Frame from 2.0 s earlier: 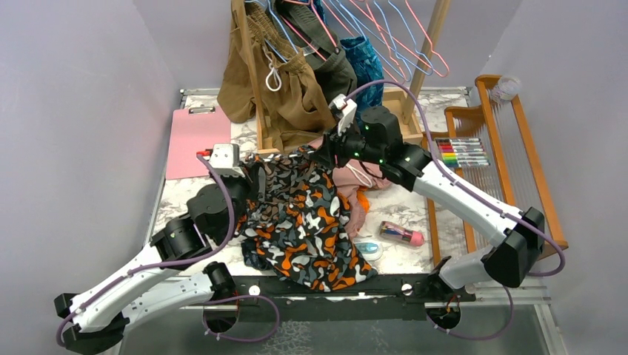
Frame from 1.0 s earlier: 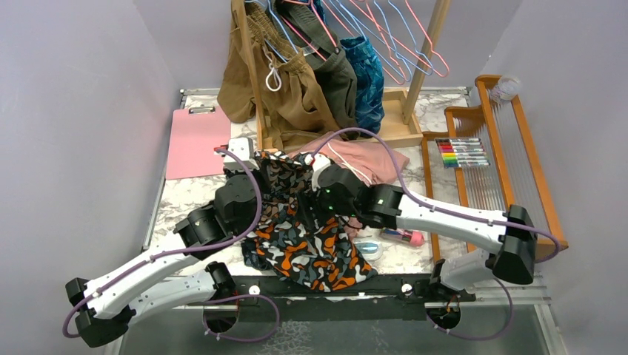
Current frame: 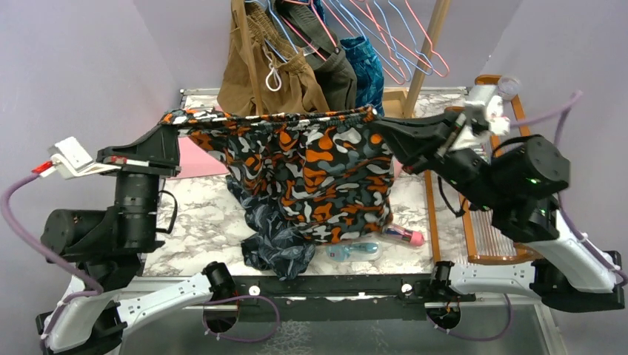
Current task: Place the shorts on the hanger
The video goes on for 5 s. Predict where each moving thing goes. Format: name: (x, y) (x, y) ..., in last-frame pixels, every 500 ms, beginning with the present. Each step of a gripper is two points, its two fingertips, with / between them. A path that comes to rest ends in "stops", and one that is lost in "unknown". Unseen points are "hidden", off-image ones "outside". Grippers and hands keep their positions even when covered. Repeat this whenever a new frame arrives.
orange camouflage shorts: (309, 169) (303, 204) (302, 225) (302, 226) (302, 227) (303, 227) (303, 227) (304, 220) (321, 205) stops
robot's left gripper: (172, 116)/(173, 116) (245, 174)/(245, 174) (263, 191)/(263, 191) (264, 195)/(264, 195) (265, 195)/(265, 195) (266, 196)/(266, 196) (271, 196)/(271, 196) (267, 188)/(267, 188) (282, 194)/(282, 194) (287, 195)/(296, 199) (289, 195)/(289, 195)
robot's right gripper: (371, 117)/(371, 117) (353, 205)/(353, 205) (343, 242)/(354, 227) (333, 233)/(351, 220) (343, 237)/(357, 226) (353, 238)/(365, 228) (351, 242)/(361, 234) (352, 201)/(352, 201) (379, 155)/(379, 155) (373, 166)/(373, 166) (370, 168)/(370, 168)

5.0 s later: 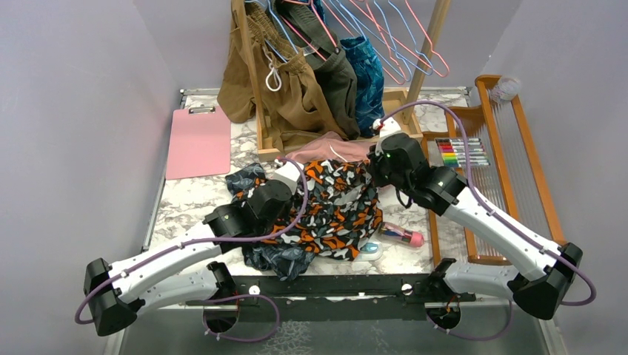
orange camouflage shorts: (321, 209) (309, 177) (309, 161) (321, 179) (327, 182) (321, 156) (339, 176) (314, 221) (316, 187) (315, 161) (318, 184)
robot's left gripper: (289, 195)/(289, 195) (238, 119)/(238, 119) (219, 97)/(219, 98) (183, 95)/(184, 95) (223, 80)/(224, 80) (270, 51)/(270, 51) (169, 125)/(169, 125) (280, 104)/(280, 104) (262, 80)/(263, 80) (243, 89)/(243, 89) (262, 154)/(262, 154)
robot's right gripper: (370, 168)/(370, 168) (374, 117)/(374, 117) (431, 95)/(431, 95) (455, 138)/(455, 138) (430, 82)/(430, 82) (374, 71)/(374, 71) (494, 139)/(494, 139) (371, 95)/(371, 95) (361, 90)/(361, 90) (379, 108)/(379, 108) (369, 161)/(369, 161)

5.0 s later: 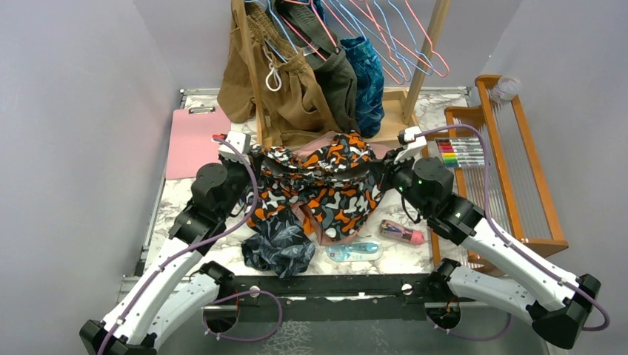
robot's left gripper: (262, 153)/(262, 153) (273, 176)/(273, 176) (285, 156)/(285, 156) (276, 168)/(277, 168) (268, 179)/(268, 178) (272, 167)/(273, 167) (269, 180)/(282, 178) (269, 176)/(283, 174) (274, 157)/(277, 157) (270, 166)/(275, 164) (258, 163)/(281, 156)
robot's right gripper: (369, 161)/(369, 161) (362, 182)/(362, 182) (369, 159)/(369, 159) (384, 180)/(384, 180) (373, 180)/(373, 180) (370, 177)/(370, 177) (362, 187)/(374, 187) (360, 187)/(368, 186) (359, 161)/(360, 161) (357, 168)/(363, 168) (354, 166)/(369, 166)

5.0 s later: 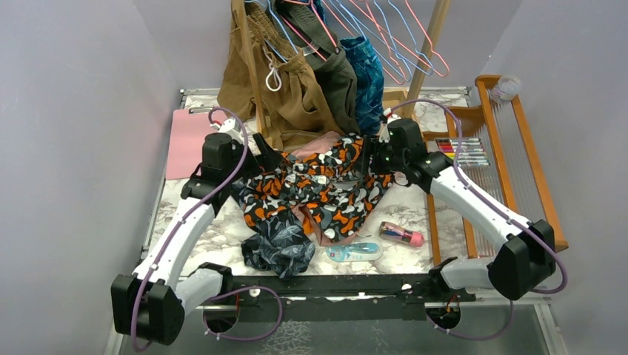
robot's left gripper: (258, 163)/(281, 156) (241, 151)/(268, 145) (242, 164)/(268, 157) (242, 161)/(269, 157) stops
robot's right gripper: (353, 166)/(370, 166) (367, 133)/(387, 129) (366, 56)/(390, 53) (369, 70)/(391, 69) (395, 81)/(411, 86) (392, 77)/(407, 80) (389, 70)/(405, 72) (387, 70)/(400, 73) (387, 67)/(397, 69) (392, 63)/(408, 65) (387, 70)/(404, 73)

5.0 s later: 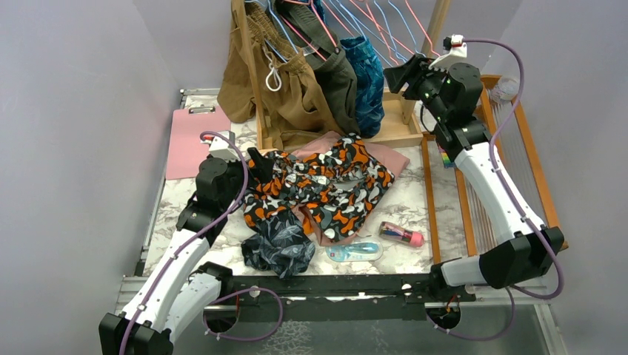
robot's right gripper: (387, 70)/(404, 73) (389, 70)/(409, 73) (391, 69)/(412, 72) (388, 74)/(405, 76) (389, 74)/(395, 75) (385, 72)/(385, 72) (387, 67)/(387, 67) (385, 68)/(385, 68) (384, 71)/(384, 71) (380, 72)/(384, 71) (372, 65)/(380, 63)

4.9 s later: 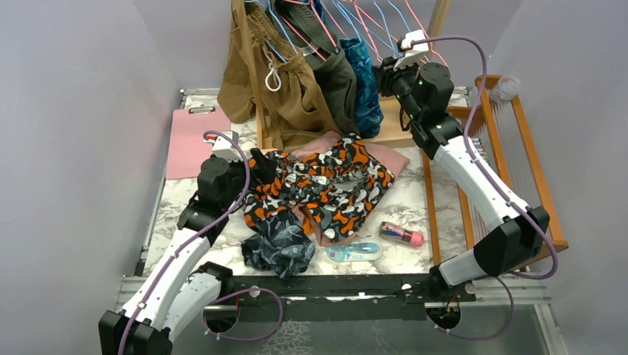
pink wire hanger: (366, 30) (364, 29) (363, 29) (365, 29) (365, 29) (364, 29) (363, 29) (361, 29) (364, 29) (374, 30) (382, 31)
robot's right gripper: (372, 67)/(380, 64) (368, 61)/(373, 59) (366, 60)/(374, 57) (371, 57)/(379, 55) (377, 55)/(382, 54) (374, 58)/(383, 56) (372, 60)/(382, 57) (368, 60)/(368, 60) (368, 57)/(368, 57) (376, 56)/(376, 56) (389, 67)/(389, 67)

